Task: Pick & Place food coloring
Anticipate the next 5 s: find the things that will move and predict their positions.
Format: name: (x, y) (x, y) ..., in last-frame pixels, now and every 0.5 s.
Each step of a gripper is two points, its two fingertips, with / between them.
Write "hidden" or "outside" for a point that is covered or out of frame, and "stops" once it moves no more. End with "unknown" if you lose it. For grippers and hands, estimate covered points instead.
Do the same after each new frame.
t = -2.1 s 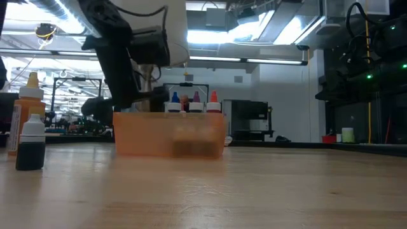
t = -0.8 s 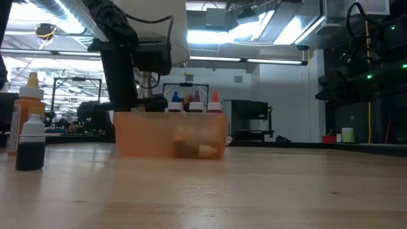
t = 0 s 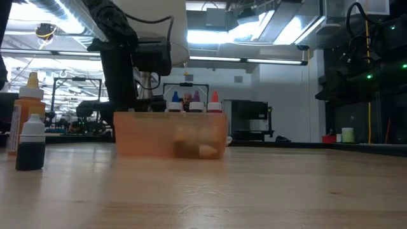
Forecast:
small reddish food coloring bottle: hidden hidden (118, 99) (96, 82) (112, 73) (147, 78) (163, 116) (165, 124) (174, 136) stops
robot's left gripper: (125, 139)/(136, 138) (125, 128)/(131, 129) (119, 97)/(124, 97) (98, 85)/(99, 84) (103, 81)/(103, 80) (150, 82)/(151, 81) (163, 112)/(165, 113) (165, 124)/(167, 125) (173, 127)/(176, 129) (173, 138)/(176, 140) (173, 132)/(178, 135)

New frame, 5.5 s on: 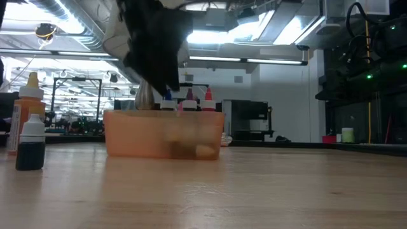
small dark green food coloring bottle: (31, 144) (31, 144) (31, 144) (31, 144) (31, 144) (31, 144) (31, 144) (32, 144) (67, 87) (122, 59) (147, 99)
robot's left gripper: (166, 95)/(175, 91) (166, 56)/(180, 48) (156, 64)/(170, 58) (110, 51)/(124, 45) (59, 91)/(61, 92) (43, 124)/(37, 134) (39, 132)/(32, 143) (38, 134)/(35, 139) (71, 83)/(72, 82) (123, 57)/(126, 56) (151, 94)/(153, 94)

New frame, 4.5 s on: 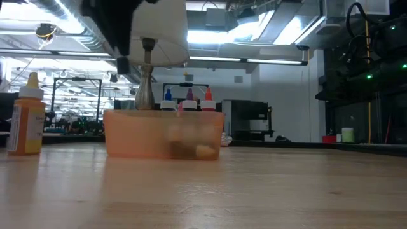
small dark green food coloring bottle: (122, 59) (147, 99) (161, 129) (163, 138) stops
robot's left gripper: (123, 57)/(126, 56) (151, 94)/(153, 94) (162, 125)/(164, 126) (162, 134)/(164, 136) (163, 117)/(169, 118) (121, 66)/(133, 49) (15, 23)/outside outside outside outside outside

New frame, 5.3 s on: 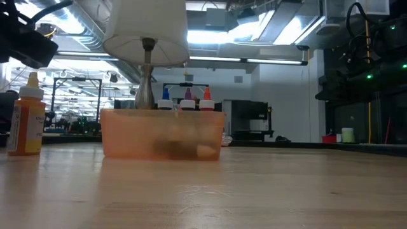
small dark red food coloring bottle: hidden hidden hidden hidden hidden (107, 62) (138, 91) (152, 120) (158, 132) (161, 139) (160, 140)
robot's left gripper: outside outside outside outside (36, 78)/(39, 78) (111, 62)/(114, 60) (141, 91)/(144, 90) (149, 122)/(152, 123) (162, 129)/(166, 130) (160, 129)/(165, 131) (162, 95)/(173, 93)

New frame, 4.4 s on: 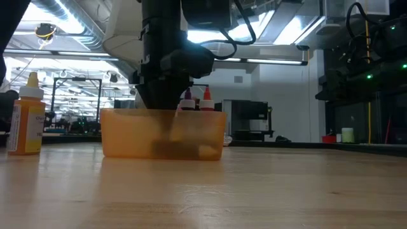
small dark blue food coloring bottle: hidden hidden hidden hidden hidden hidden hidden hidden hidden (36, 61) (96, 75)
robot's left gripper: (160, 129)/(165, 131) (162, 108)/(171, 107) (112, 61)/(122, 45) outside outside outside outside outside outside outside (122, 66)/(125, 64)

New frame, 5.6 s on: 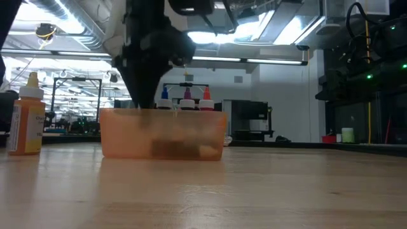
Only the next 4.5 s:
small dark blue food coloring bottle: (144, 112) (147, 136) (148, 138) stops
robot's left gripper: (141, 112)/(144, 113) (143, 133)/(145, 134) (143, 134)/(148, 135) (146, 79)/(157, 75) (156, 54)/(173, 52) (174, 81)/(193, 81) (170, 103)/(190, 106) (174, 107)/(192, 110) (175, 117)/(194, 121) (175, 116)/(192, 120)

